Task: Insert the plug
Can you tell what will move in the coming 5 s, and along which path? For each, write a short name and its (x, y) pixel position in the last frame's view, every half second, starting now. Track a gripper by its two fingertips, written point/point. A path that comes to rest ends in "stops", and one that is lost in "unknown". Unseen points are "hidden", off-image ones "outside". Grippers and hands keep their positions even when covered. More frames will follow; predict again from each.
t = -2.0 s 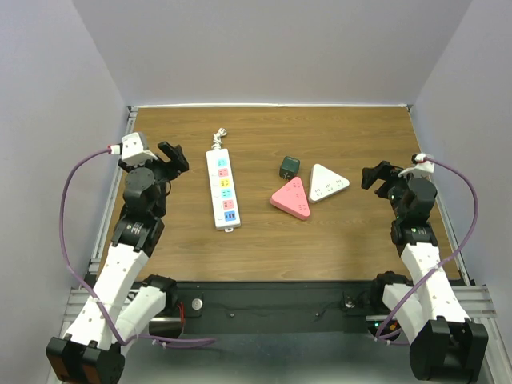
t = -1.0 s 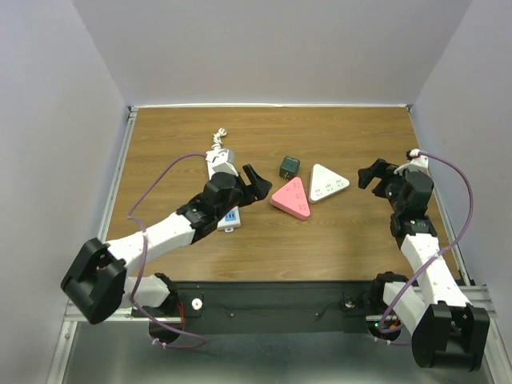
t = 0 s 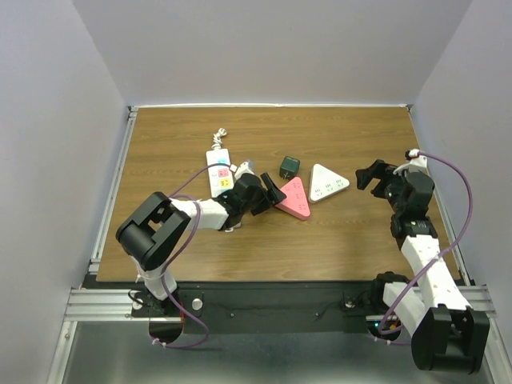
pink triangular socket adapter: (292, 199) (295, 198) (295, 201) (297, 187) (296, 178) (296, 173) (293, 172) (280, 171) (256, 185) (248, 191) (245, 192)
robot's left gripper: (270, 203)/(285, 195) (276, 199)/(283, 195) (277, 199)/(283, 196) (274, 179)/(279, 175) (273, 176)/(277, 173) (274, 175)/(278, 172) (271, 177)/(275, 173) (227, 182)/(239, 175) (210, 200)/(226, 191) (210, 202)/(226, 194) (211, 204)/(227, 196)
robot's right gripper: (357, 170)/(380, 175) (356, 170)/(379, 175) (342, 171)/(362, 172) (308, 179)/(318, 178) (301, 176)/(308, 176) (296, 175)/(299, 175) (296, 173)/(297, 173) (285, 166)/(285, 167) (256, 183)/(257, 185) (248, 192)/(249, 194) (244, 192)/(245, 194)

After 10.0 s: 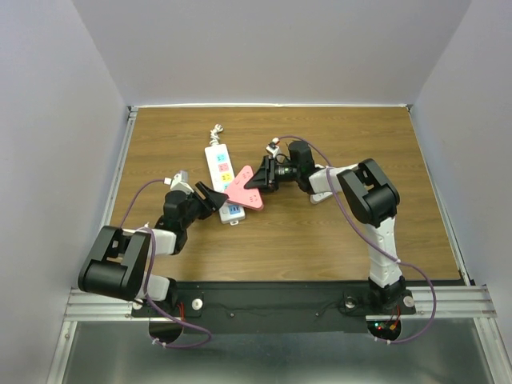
robot's left gripper: (215, 202)/(226, 195) (217, 197)/(226, 192) (219, 202)/(227, 198) (217, 204)/(227, 199) (205, 204)/(219, 198) (216, 180)/(233, 177) (220, 186)/(238, 183) (262, 164)/(282, 165) (282, 166)/(303, 169) (282, 165)/(303, 169) (283, 171)/(299, 174)
robot's right gripper: (245, 188)/(248, 191) (244, 185)/(252, 191) (245, 187)/(255, 190) (246, 185)/(258, 188) (251, 180)/(266, 182) (274, 157)/(293, 159) (281, 162)/(302, 165) (297, 148)/(319, 155) (330, 140)/(351, 151) (332, 145)/(353, 156) (331, 148)/(351, 159)

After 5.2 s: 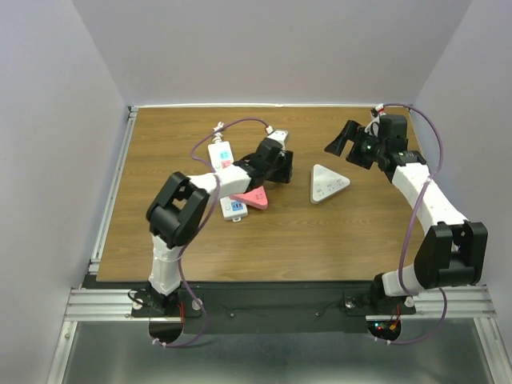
dark green cube adapter: hidden (287, 164) (285, 188) (284, 195) (282, 193) (281, 192) (278, 193) (274, 189) (271, 157) (270, 155) (271, 159)
robot's left gripper: (276, 171)/(291, 174) (282, 164)/(292, 179) (284, 183)/(285, 204) (284, 190)/(284, 210) (284, 191)/(283, 211) (282, 188)/(282, 207) (281, 192)/(281, 211) (274, 187)/(277, 204) (240, 173)/(255, 182) (207, 167)/(230, 163) (210, 166)/(232, 162)
robot's right gripper: (325, 148)/(345, 157) (317, 145)/(324, 141) (312, 180)/(307, 162) (292, 206)/(281, 182) (285, 206)/(276, 183) (280, 205)/(276, 187) (277, 203)/(273, 181) (274, 195)/(273, 179) (270, 158)/(275, 146) (262, 157)/(269, 148) (267, 162)/(273, 153)

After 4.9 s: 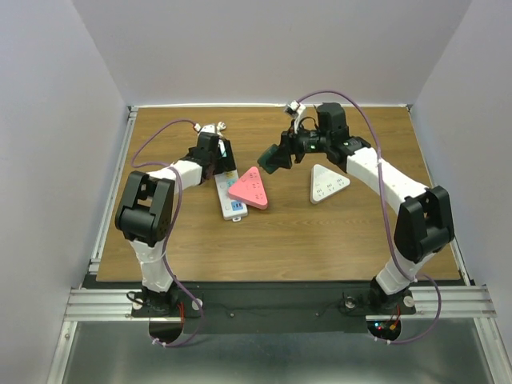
white power strip: (228, 181) (229, 180) (233, 182) (241, 202) (243, 218) stops
pink triangular socket adapter: (249, 190) (249, 189) (250, 194) (257, 219) (258, 241) stops
dark green cube adapter: (270, 159) (273, 160) (274, 162) (280, 163) (284, 165) (274, 186) (262, 195) (256, 200) (253, 203) stops
robot's left gripper: (209, 169)/(231, 165) (213, 165)/(235, 161) (220, 165)/(242, 163) (240, 183)/(262, 186) (239, 183)/(262, 190) (211, 183)/(233, 182) (213, 182)/(235, 181) stops
robot's right gripper: (266, 162)/(272, 153) (269, 163)/(275, 153) (270, 166)/(276, 156) (274, 168)/(281, 158) (283, 164)/(292, 154) (266, 192)/(274, 180) (250, 205)/(255, 191) (250, 206)/(255, 192) (247, 211)/(251, 196) stops

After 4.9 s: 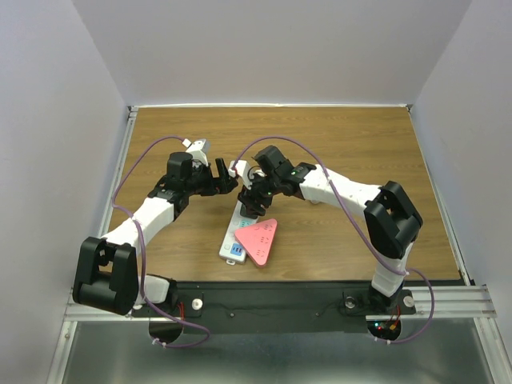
robot's left gripper: (217, 184)/(237, 183) (217, 184)/(237, 183) (217, 184)/(237, 183) (217, 184)/(237, 183) (217, 184)/(237, 183) (217, 184)/(237, 183) (217, 184)/(237, 183) (217, 183)/(237, 182) (256, 149)/(277, 152) (297, 178)/(316, 182) (306, 177)/(323, 179)
robot's right gripper: (245, 214)/(249, 199) (246, 213)/(250, 198) (247, 211)/(252, 196) (247, 211)/(252, 196) (247, 211)/(252, 196) (247, 214)/(253, 199) (248, 212)/(255, 198) (245, 202)/(259, 182) (291, 170)/(315, 158) (340, 147)/(368, 151) (340, 147)/(368, 152)

